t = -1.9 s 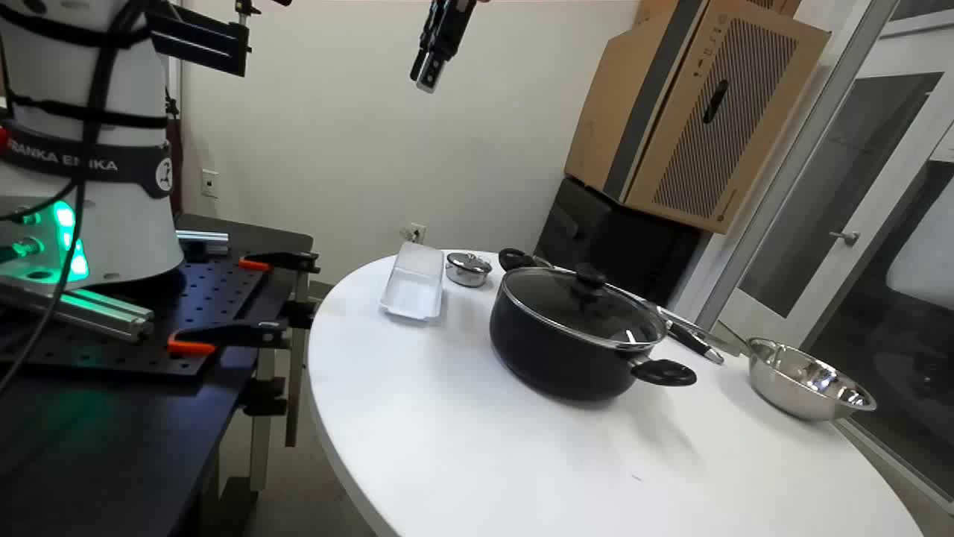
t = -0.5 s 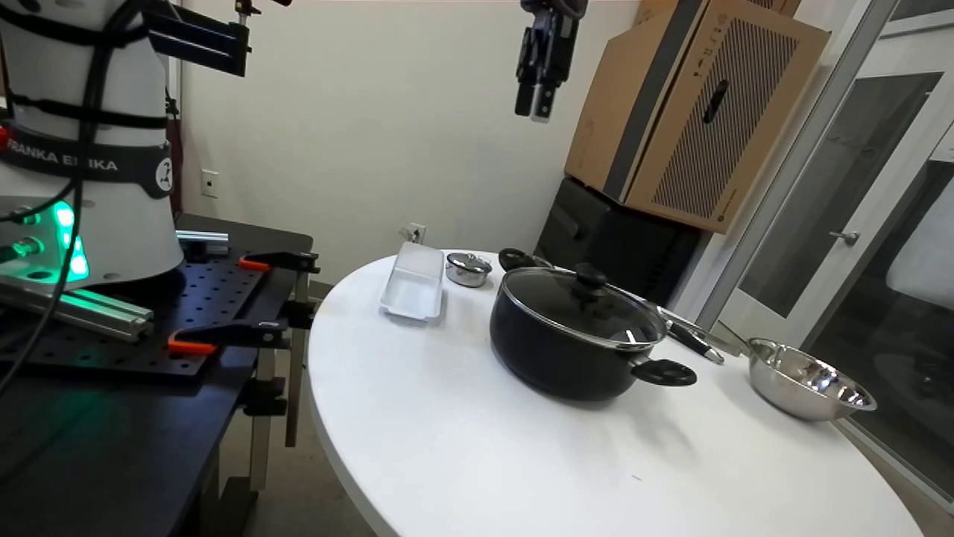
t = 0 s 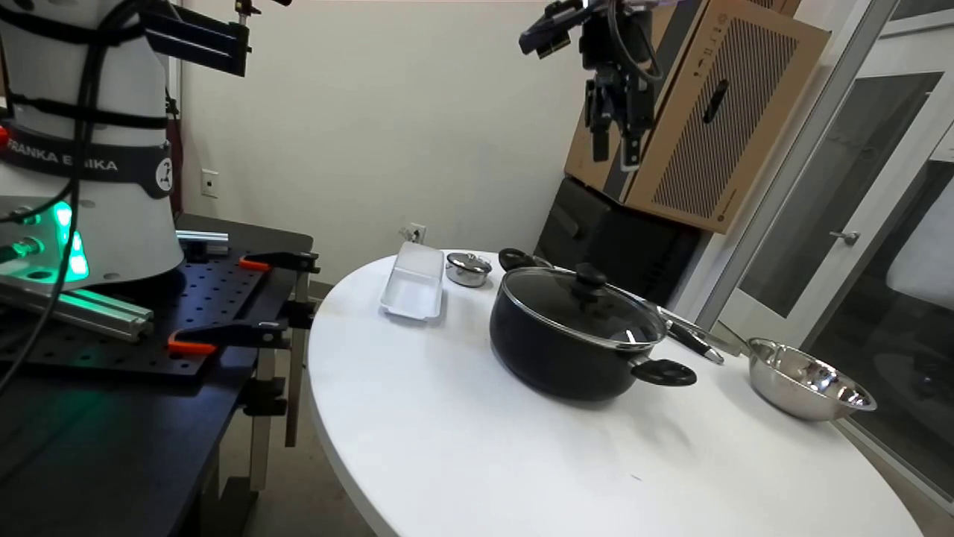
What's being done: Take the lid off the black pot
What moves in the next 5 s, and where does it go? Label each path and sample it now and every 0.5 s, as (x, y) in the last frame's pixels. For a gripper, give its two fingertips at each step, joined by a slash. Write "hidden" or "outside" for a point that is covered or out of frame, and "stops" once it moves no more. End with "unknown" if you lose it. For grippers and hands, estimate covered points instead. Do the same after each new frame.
gripper: (630, 171)/(602, 163) (637, 229)/(613, 216) (611, 245)/(594, 230) (607, 265)/(593, 246) (600, 279)/(588, 259) (595, 281)/(589, 270) (596, 284)/(586, 267) (597, 286)/(588, 270) (595, 285)/(589, 274) (608, 247)/(603, 235) (635, 164)/(627, 154)

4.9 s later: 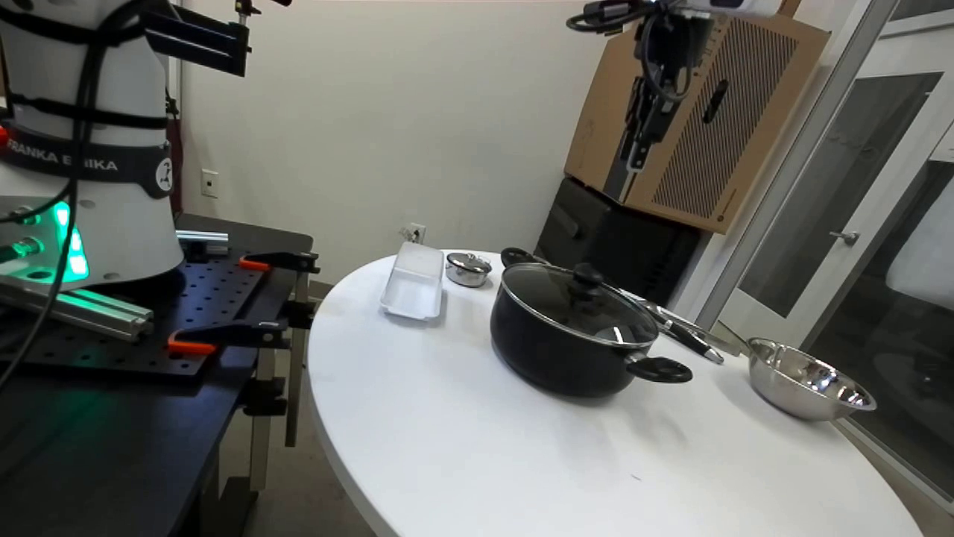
glass lid with black knob: (580, 303) (580, 303) (580, 303) (580, 303) (580, 303) (581, 303) (581, 303) (581, 303) (597, 273) (576, 268) (524, 288)
gripper: (634, 174)/(627, 164) (629, 185)/(619, 168) (610, 248)/(594, 226) (598, 279)/(580, 257) (598, 286)/(580, 265) (597, 293)/(582, 274) (599, 292)/(589, 280) (598, 291)/(590, 280) (614, 258)/(605, 248) (604, 249)/(598, 240) (550, 267)/(548, 257)

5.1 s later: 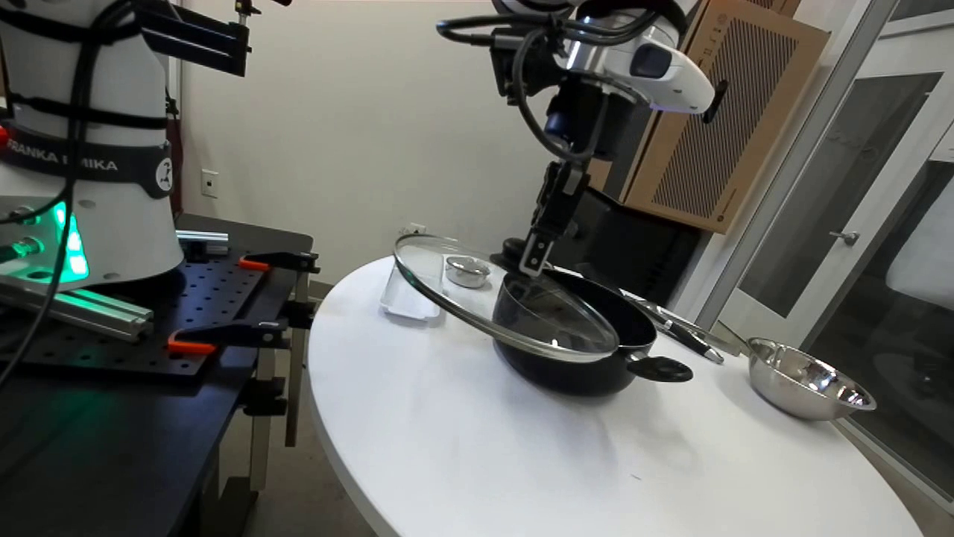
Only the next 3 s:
glass lid with black knob: (507, 295) (477, 333) (486, 359) (485, 384) (483, 410) (480, 435) (480, 437)
gripper: (529, 275)/(528, 266) (500, 310)/(500, 300) (509, 340)/(509, 329) (508, 365)/(508, 354) (507, 386)/(508, 374) (512, 389)/(512, 373) (530, 380)/(528, 360)

